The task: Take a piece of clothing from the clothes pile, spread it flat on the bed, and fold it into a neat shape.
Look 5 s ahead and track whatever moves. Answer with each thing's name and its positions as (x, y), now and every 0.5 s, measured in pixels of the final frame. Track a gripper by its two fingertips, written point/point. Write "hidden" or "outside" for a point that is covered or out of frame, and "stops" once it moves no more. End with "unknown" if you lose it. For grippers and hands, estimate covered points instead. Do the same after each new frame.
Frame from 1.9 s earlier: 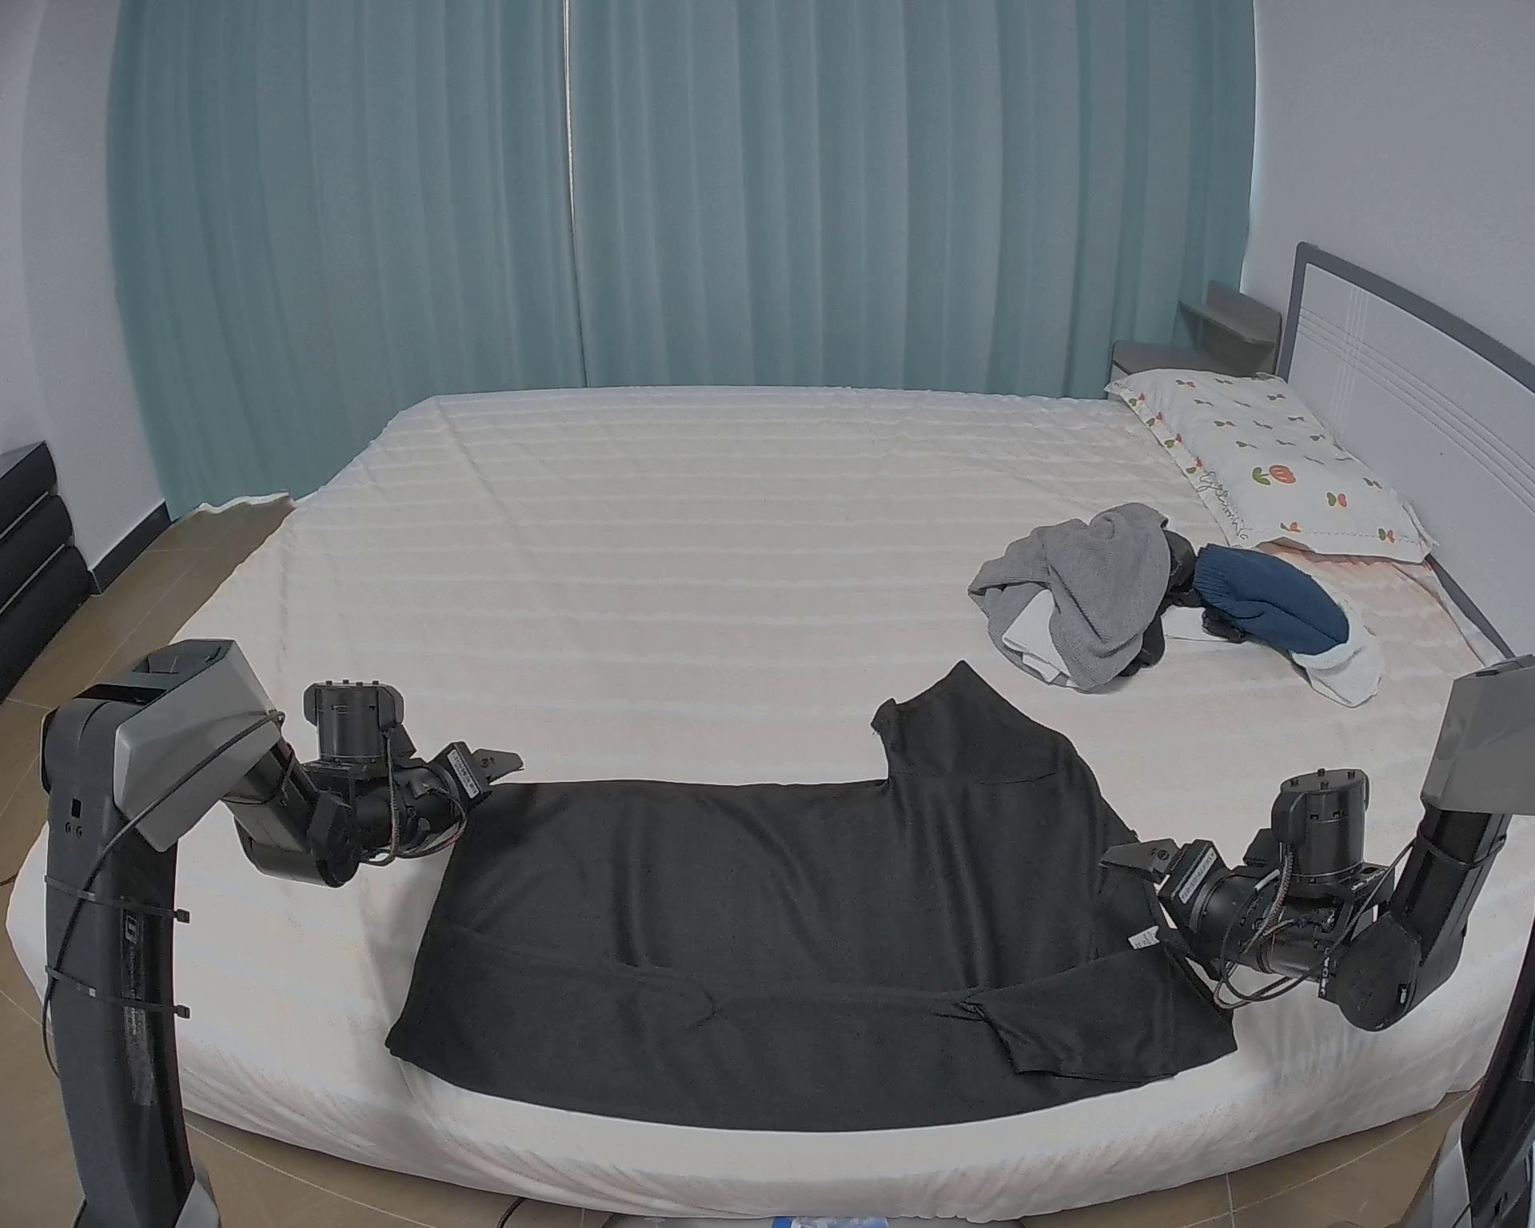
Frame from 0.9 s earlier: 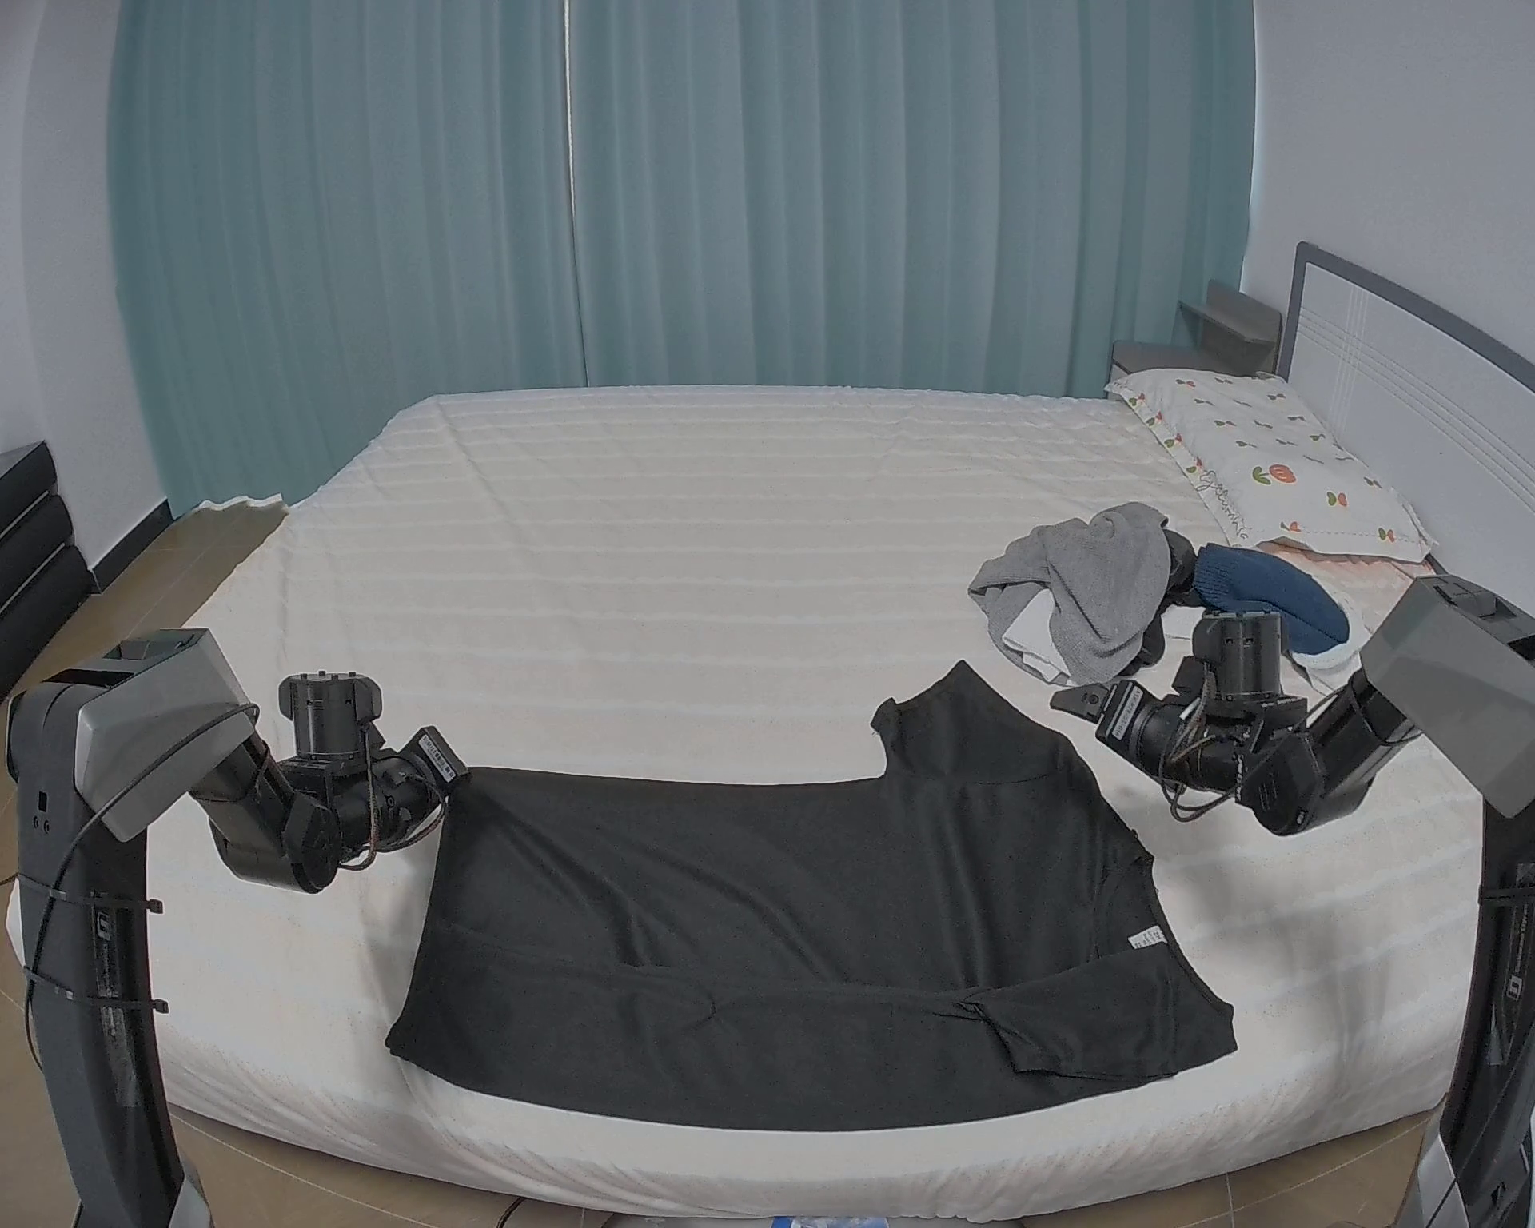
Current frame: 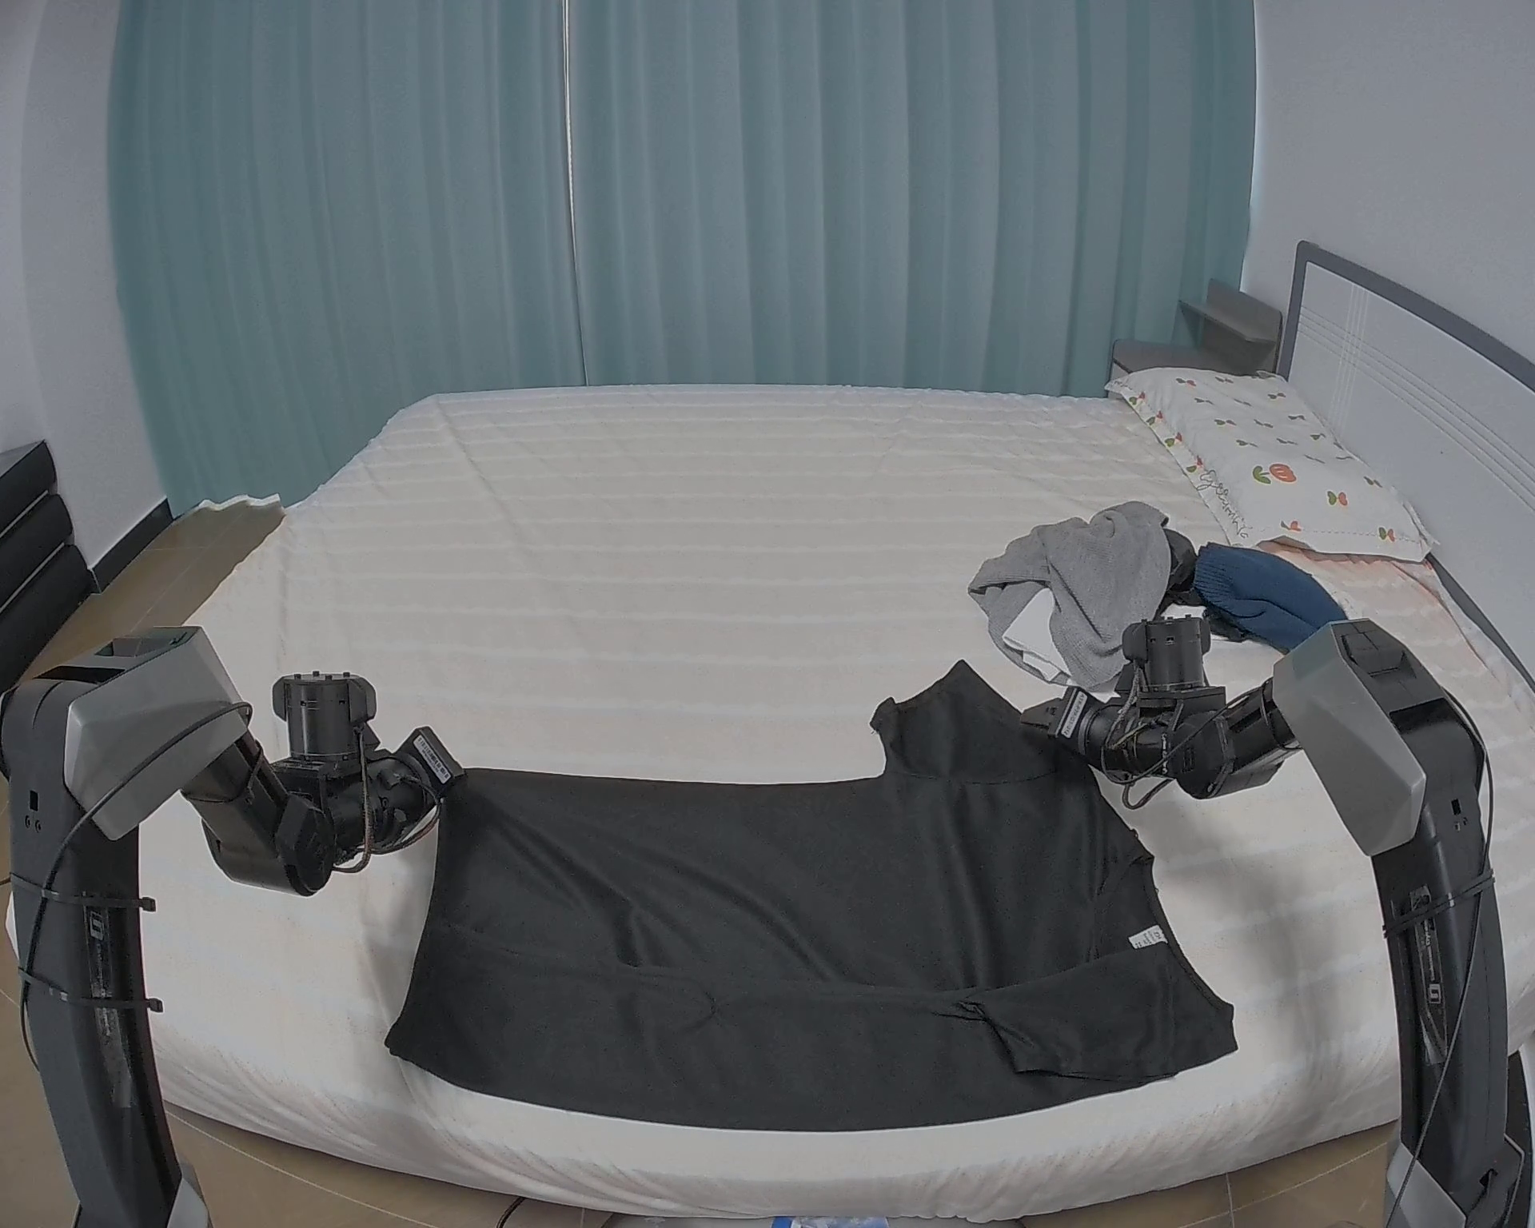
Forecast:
black T-shirt: (823, 926) (817, 923) (812, 917) (808, 911) (806, 916) (808, 964) (811, 976) stops
robot's left gripper: (453, 774)/(457, 771) (452, 771)/(456, 768) (441, 758)/(444, 755) (426, 746)/(429, 742) (420, 757)/(423, 754) (415, 825)/(420, 823) (416, 897)/(421, 896) (385, 920)/(465, 905) (373, 873)/(448, 824) (389, 926)/(458, 864) (423, 914)/(431, 906)
robot's right gripper: (1036, 712)/(1072, 736) (1081, 718)/(1084, 720) (1124, 667)/(1127, 671) (1121, 658)/(1124, 661) (1133, 701)/(1136, 704) (1162, 827)/(1166, 829) (1166, 900)/(1170, 901) (1138, 885)/(1204, 910) (1146, 808)/(1200, 869) (1147, 819)/(1197, 890) (1113, 866)/(1171, 938)

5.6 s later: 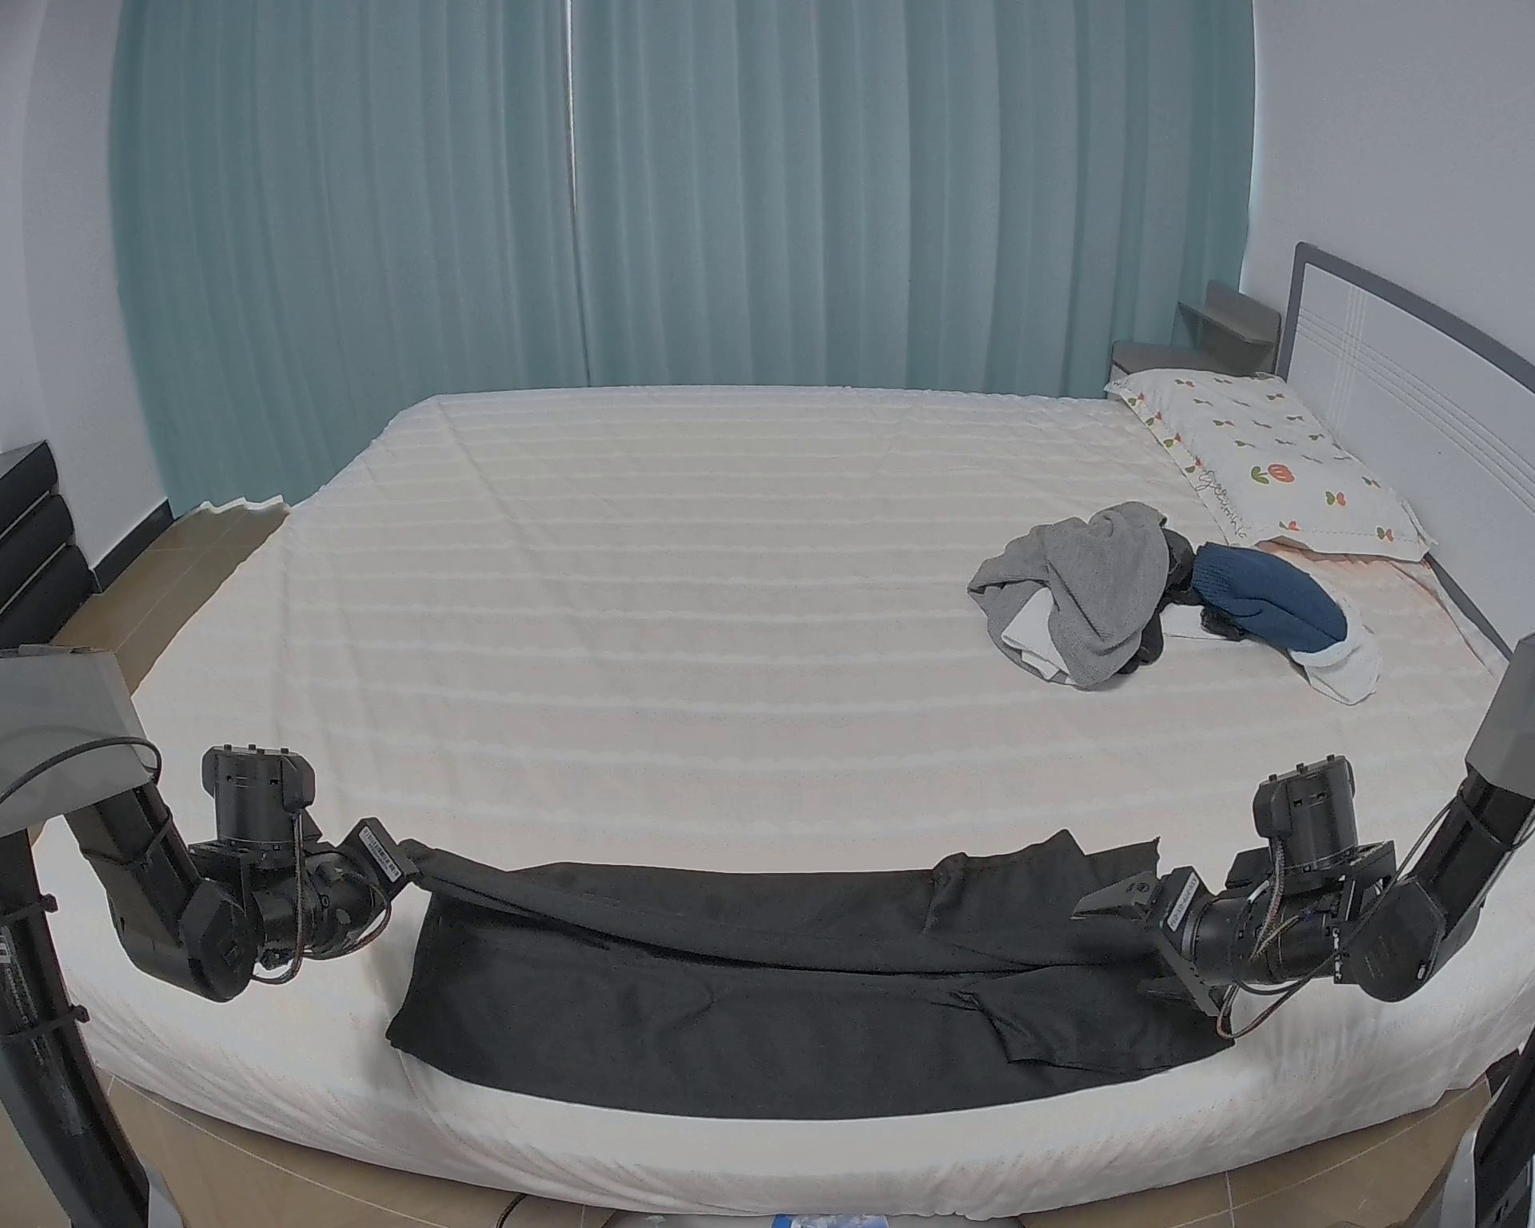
black T-shirt: (811, 981) (811, 981) (811, 979) (807, 948) (806, 950) (812, 969) stops
robot's left gripper: (409, 874)/(412, 870) (409, 872)/(413, 869) (408, 867)/(411, 863) (406, 800)/(409, 796) (403, 803)/(406, 799) (414, 917)/(419, 915) (410, 949)/(431, 939) (362, 894)/(442, 845) (421, 869)/(479, 828) (435, 853)/(439, 849) (433, 854)/(440, 846)
robot's right gripper: (1080, 902)/(1141, 977) (1091, 902)/(1125, 952) (1115, 912)/(1118, 917) (1115, 757)/(1117, 762) (1134, 763)/(1137, 767) (1141, 883)/(1145, 886) (1118, 899)/(1147, 924) (1122, 797)/(1186, 864) (1122, 806)/(1182, 877) (1128, 825)/(1187, 895) (1126, 791)/(1178, 865)

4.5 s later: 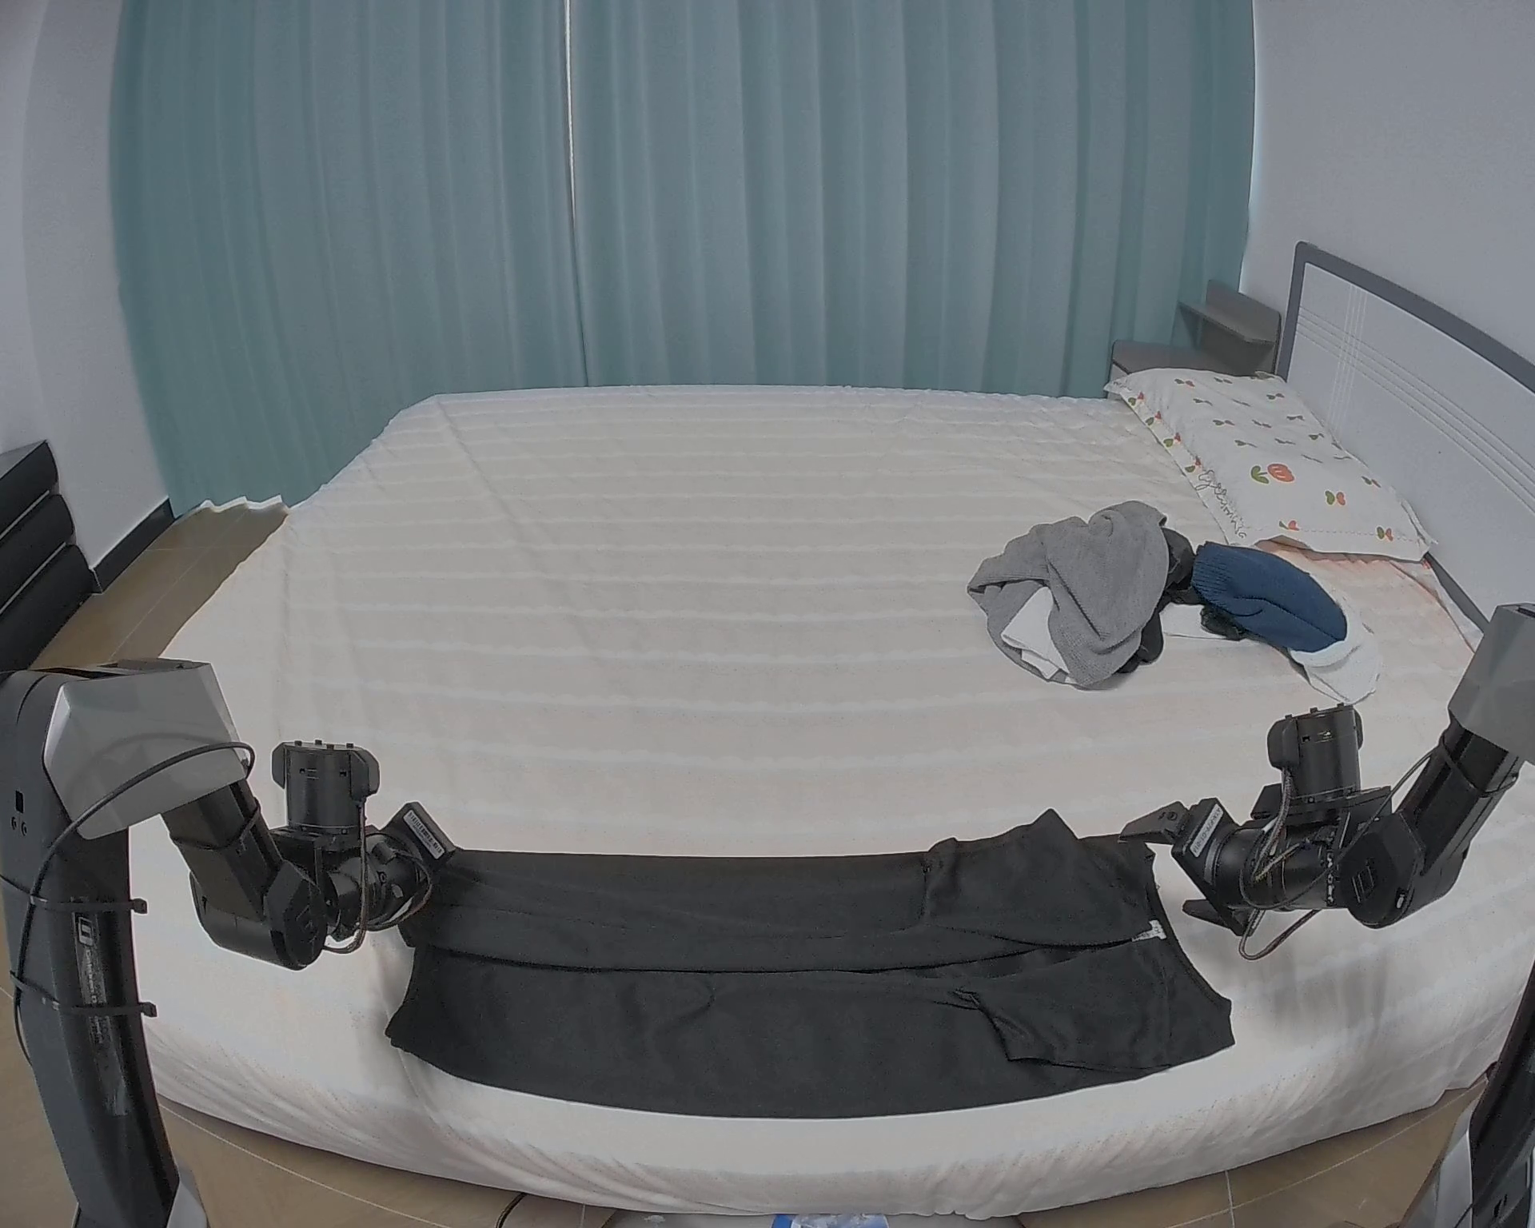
black T-shirt: (813, 974) (813, 974) (813, 974) (813, 973) (811, 968) (809, 907) (807, 883) stops
robot's left gripper: (435, 853)/(439, 849) (433, 854)/(440, 846) (407, 881)/(467, 814) (402, 879)/(462, 810) (385, 881)/(443, 807) (401, 958)/(463, 886) (411, 930)/(469, 865) (429, 945)/(433, 941) (412, 956)/(418, 951) (353, 921)/(422, 857) (403, 835)/(468, 767)
robot's right gripper: (1128, 825)/(1187, 895) (1126, 791)/(1178, 865) (1114, 795)/(1163, 862) (1143, 833)/(1145, 837) (1144, 780)/(1182, 861) (1152, 792)/(1184, 878) (1143, 796)/(1176, 882) (1137, 800)/(1173, 884) stops

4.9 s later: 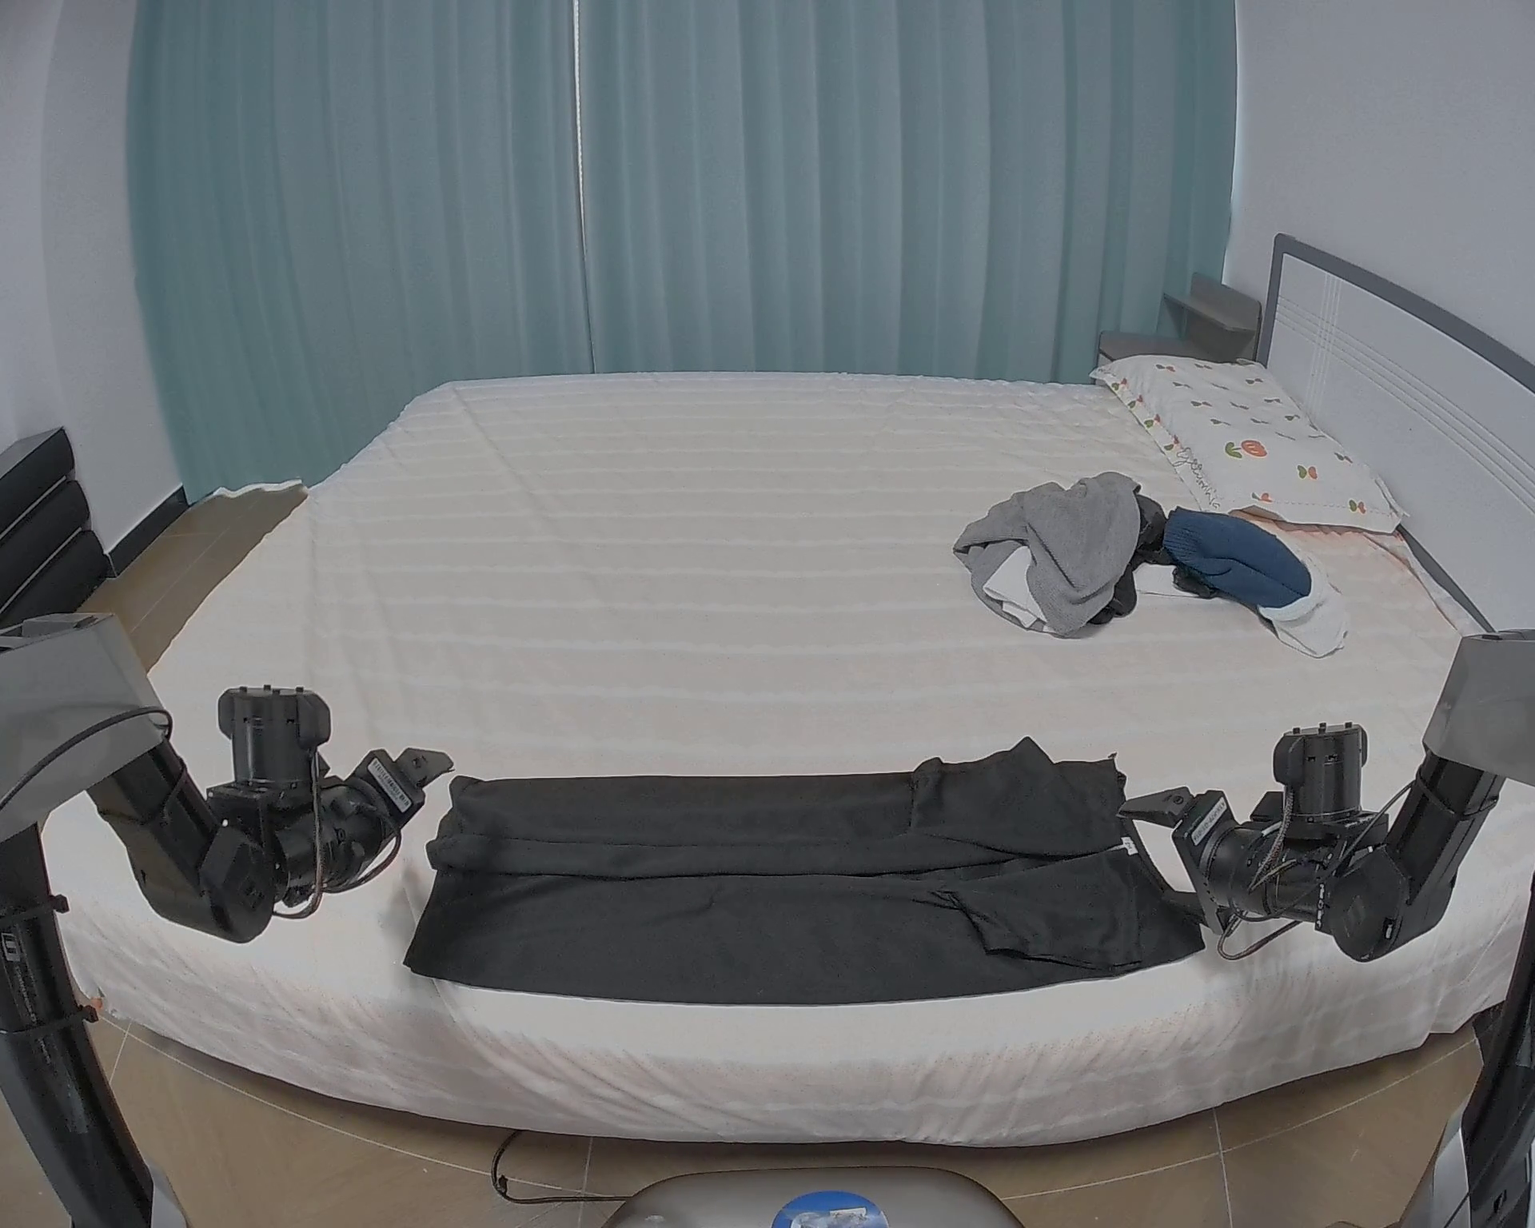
black T-shirt: (801, 878) (801, 878) (801, 878) (801, 878) (802, 902) (804, 939) (806, 968) stops
robot's left gripper: (386, 832)/(452, 761) (449, 838)/(474, 816) (441, 839)/(445, 836) (407, 833)/(469, 764) (403, 819)/(462, 748) (406, 827)/(472, 763) (410, 908)/(488, 869) (414, 933)/(498, 912) (412, 942)/(497, 923) (413, 949)/(501, 932) (423, 950)/(490, 938)

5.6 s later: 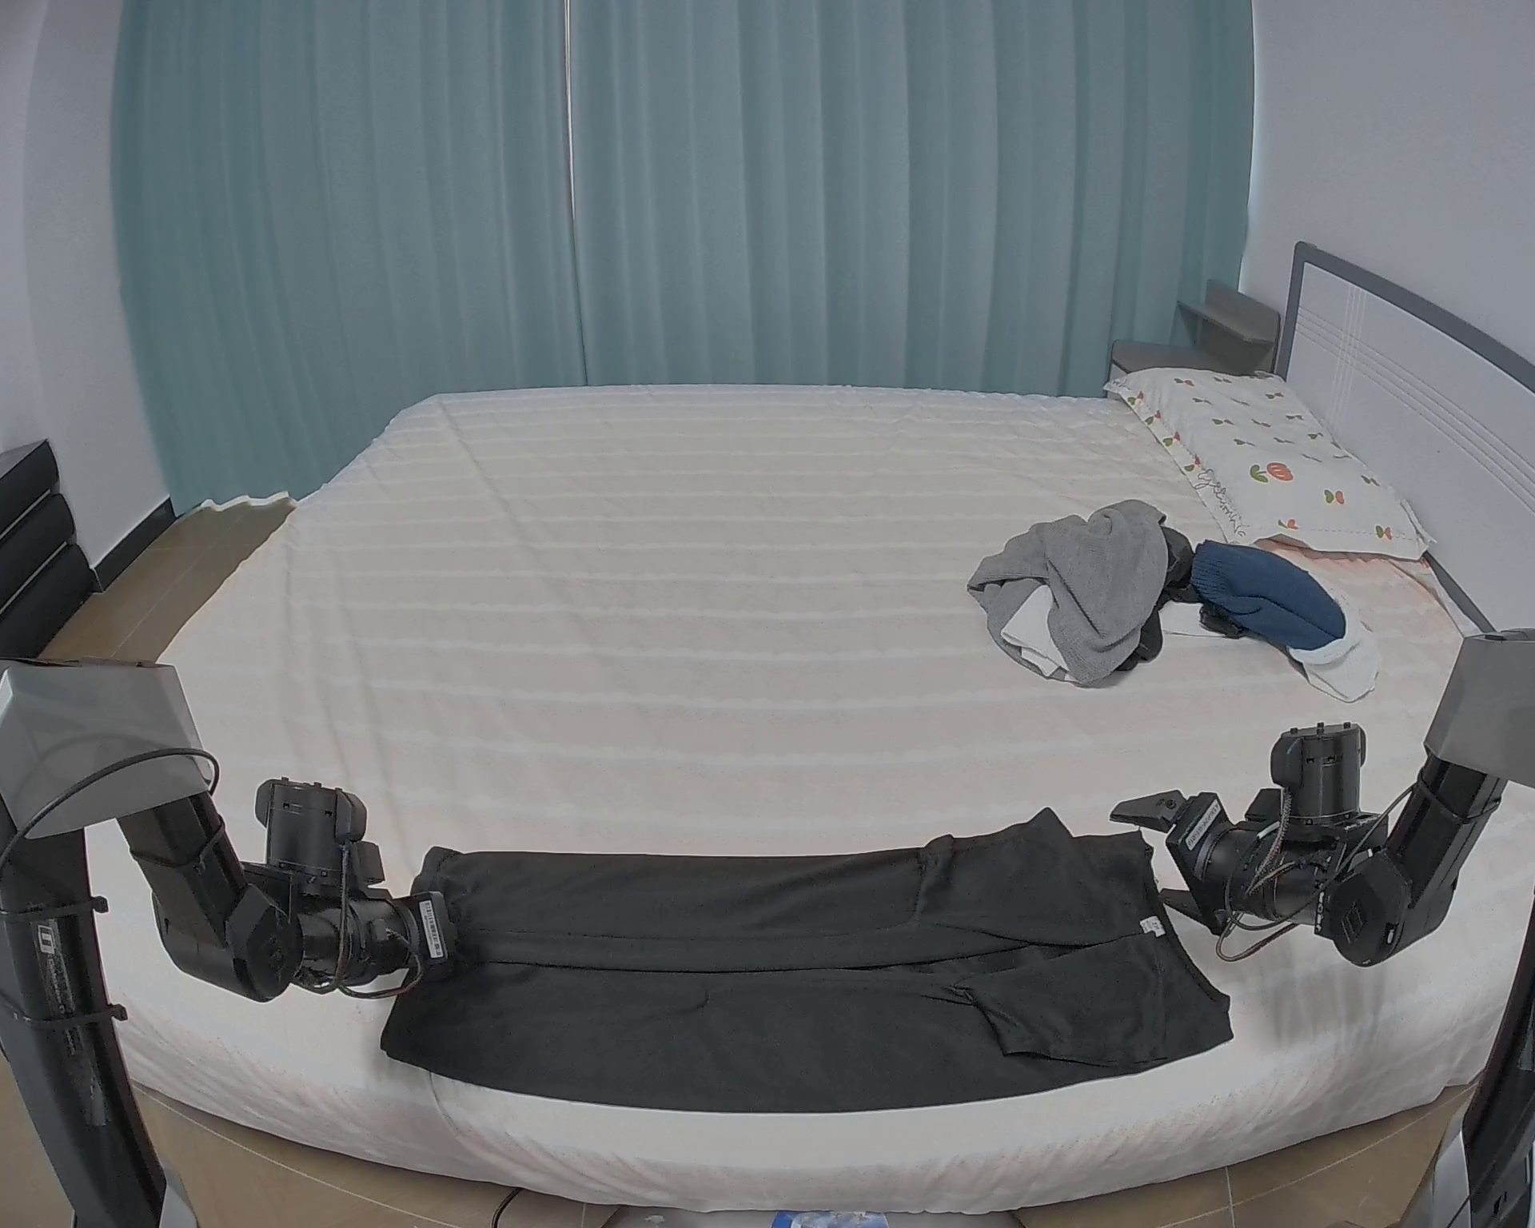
black T-shirt: (806, 971) (806, 971) (806, 971) (806, 971) (806, 969) (808, 950) (808, 933) (789, 934) (738, 936) (686, 942) (633, 947)
robot's left gripper: (441, 930)/(449, 929) (440, 920)/(449, 918) (412, 932)/(499, 915) (456, 937)/(465, 935) (446, 913)/(453, 912) (450, 911)/(457, 910) (473, 878)/(480, 875) (497, 843)/(505, 840) (539, 849)/(547, 847) (648, 822)/(658, 819) (713, 858)/(723, 855)
robot's right gripper: (1119, 804)/(1164, 883) (1121, 802)/(1165, 881) (1121, 802)/(1165, 882) (1122, 801)/(1167, 880) (1134, 791)/(1177, 871) (1139, 784)/(1181, 865) (1138, 785)/(1180, 866) (1163, 775)/(1200, 858) (1155, 787)/(1192, 870) stops

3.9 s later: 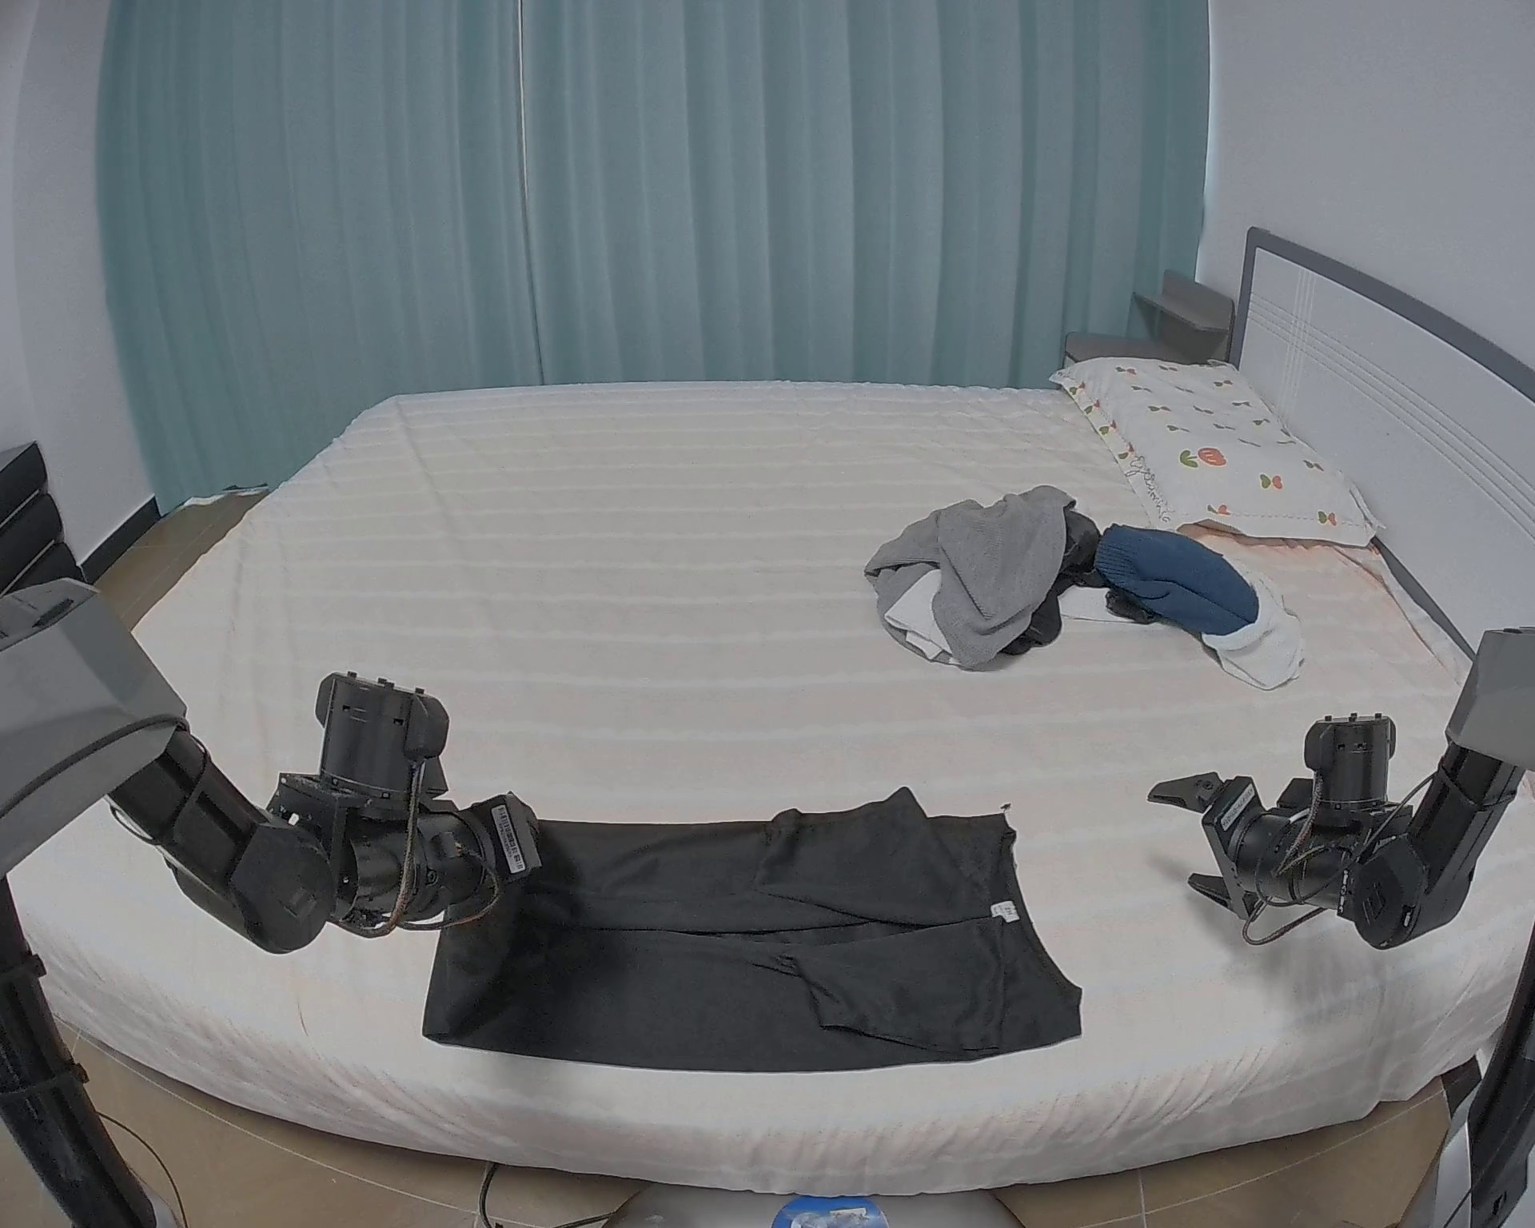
black T-shirt: (748, 935) (696, 941) (644, 946) (607, 955) (612, 952) (631, 952) (735, 955) (828, 957) (842, 967) stops
robot's left gripper: (526, 852)/(534, 850) (626, 826)/(635, 823) (708, 854)/(717, 851) (675, 893)/(784, 844) (594, 890)/(690, 809) (515, 886)/(569, 791) (508, 915)/(560, 826) stops
robot's right gripper: (1156, 786)/(1193, 869) (1154, 789)/(1191, 872) (1153, 790)/(1190, 873) (1144, 796)/(1183, 878) (1121, 808)/(1165, 888) (1030, 845)/(1100, 908) (920, 919)/(1024, 946) (935, 929)/(1046, 941) (934, 961)/(1048, 959) (1027, 1005)/(1140, 984) (1093, 989)/(1202, 967)

